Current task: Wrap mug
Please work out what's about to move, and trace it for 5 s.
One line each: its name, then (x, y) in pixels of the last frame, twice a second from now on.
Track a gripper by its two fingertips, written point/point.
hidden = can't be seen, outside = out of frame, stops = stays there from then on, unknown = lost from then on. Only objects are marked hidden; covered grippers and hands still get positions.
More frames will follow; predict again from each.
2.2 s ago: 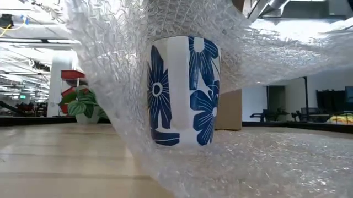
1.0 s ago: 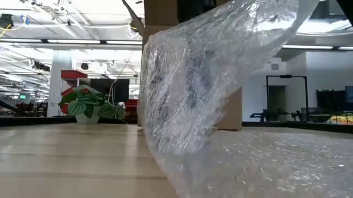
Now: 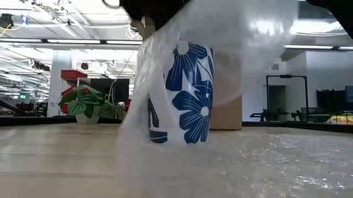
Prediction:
blue floral mug: (179, 92) (179, 92) (179, 92) (179, 92) (179, 92) (178, 92) (178, 92) (176, 92) (175, 92) (172, 92) (168, 92)
clear bubble wrap sheet: (222, 117) (223, 120) (225, 117) (224, 117) (221, 124) (219, 123) (220, 126) (216, 126) (215, 126) (213, 127) (210, 128)
right gripper: (172, 66)/(181, 66) (172, 81)/(181, 81) (175, 64)/(184, 64) (173, 68)/(182, 68) (168, 92)/(176, 92) (172, 51)/(181, 51) (169, 88)/(178, 88) (173, 55)/(182, 55) outside outside (170, 70)/(187, 74)

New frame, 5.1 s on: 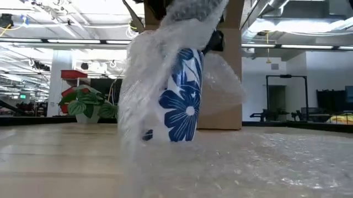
blue floral mug: (168, 92) (158, 92) (157, 92) (157, 92) (157, 92) (157, 92) (157, 92) (156, 91) (156, 90) (132, 92) (135, 92)
clear bubble wrap sheet: (210, 128) (198, 129) (196, 127) (197, 123) (199, 119) (201, 117) (196, 119) (176, 119) (157, 120) (153, 122) (154, 124)
right gripper: (170, 70)/(187, 74) (161, 64)/(177, 68) (162, 35)/(174, 38) (191, 39)/(201, 40) (211, 16)/(222, 16) (288, 26)/(293, 25) (237, 63)/(242, 64) (201, 70)/(209, 72) (165, 76)/(177, 81) (141, 59)/(152, 63) (138, 82)/(148, 85)

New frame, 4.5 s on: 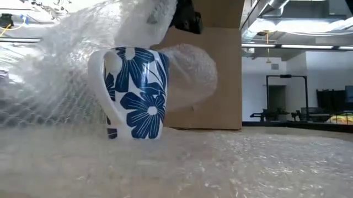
blue floral mug: (132, 92) (135, 92) (133, 93) (134, 93) (135, 93) (136, 93) (137, 94) (139, 94) stops
clear bubble wrap sheet: (153, 122) (154, 124) (157, 127) (163, 133) (166, 134) (171, 135) (178, 136) (182, 135) (185, 135) (187, 134) (188, 133)
right gripper: (141, 59)/(152, 63) (138, 82)/(148, 85) (137, 63)/(147, 66) (136, 82)/(146, 84) (140, 74)/(150, 76) (141, 74)/(151, 76) (138, 92)/(148, 93) (140, 93)/(149, 94) (141, 95)/(150, 96) outside outside

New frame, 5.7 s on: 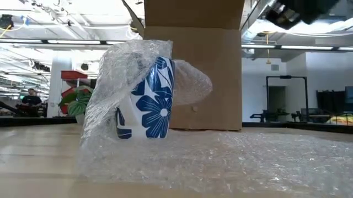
blue floral mug: (142, 95) (142, 95) (142, 95) (142, 95) (142, 95) (151, 95) (166, 95) (176, 93) (179, 91) (181, 90) (177, 94)
clear bubble wrap sheet: (189, 133) (190, 133) (191, 134) (192, 135) (199, 119) (209, 99) (211, 90) (222, 90) (210, 82) (196, 78) (193, 95)
left gripper: outside outside outside (79, 10)/(101, 0) (78, 40)/(101, 28) (89, 65)/(112, 54) (109, 74)/(129, 60) (131, 46)/(155, 25) (140, 29)/(166, 9) (144, 29)/(169, 9) (136, 65)/(159, 40)
right gripper: outside outside outside (327, 140)/(346, 141) (330, 98)/(338, 98) (300, 55)/(308, 55) (255, 46)/(263, 47) (223, 48)/(230, 50) (207, 56)/(214, 58) (194, 65)/(201, 67) (178, 72)/(186, 75)

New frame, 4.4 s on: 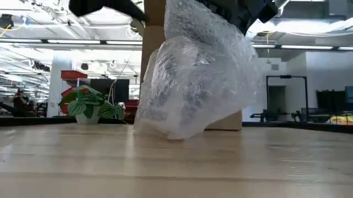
blue floral mug: (181, 90) (182, 92) (159, 98) (160, 95) (161, 94) (161, 95) (162, 94) (164, 95) stops
clear bubble wrap sheet: (196, 74) (197, 93) (178, 103) (183, 99) (190, 99) (199, 106) (197, 103) (191, 96) (186, 94) (186, 96) (187, 97)
left gripper: (146, 20)/(172, 2) (137, 63)/(161, 38) (131, 73)/(151, 44) (114, 61)/(136, 37) (93, 55)/(115, 33) (65, 59)/(85, 35) (44, 53)/(59, 24) (34, 52)/(46, 22) (34, 52)/(47, 23) (35, 53)/(48, 24) (36, 53)/(49, 25)
right gripper: (196, 62)/(204, 64) (184, 75)/(191, 78) (155, 60)/(162, 63) (157, 73)/(165, 75) (159, 79)/(167, 81) (161, 76)/(168, 78) (165, 69)/(173, 70) (164, 89)/(172, 90) (163, 90)/(171, 91) (162, 89)/(170, 90) (161, 84)/(169, 85)

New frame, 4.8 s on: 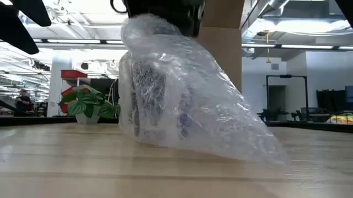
clear bubble wrap sheet: (186, 98) (187, 96) (188, 95) (196, 92) (196, 99) (195, 102) (195, 101) (192, 97) (184, 95) (175, 94) (180, 94)
left gripper: (36, 53)/(49, 25) (36, 53)/(49, 25) (36, 53)/(49, 25) (37, 53)/(50, 25) (40, 52)/(52, 25) (40, 52)/(52, 25) (40, 52)/(52, 24) (41, 52)/(53, 24) stops
right gripper: (162, 89)/(169, 90) (161, 75)/(169, 76) (162, 79)/(170, 80) (166, 88)/(173, 89) (168, 58)/(176, 59) (165, 78)/(173, 79) (164, 92)/(172, 93) (171, 57)/(178, 58) (168, 70)/(176, 71) (163, 97)/(170, 98) (164, 85)/(172, 86)

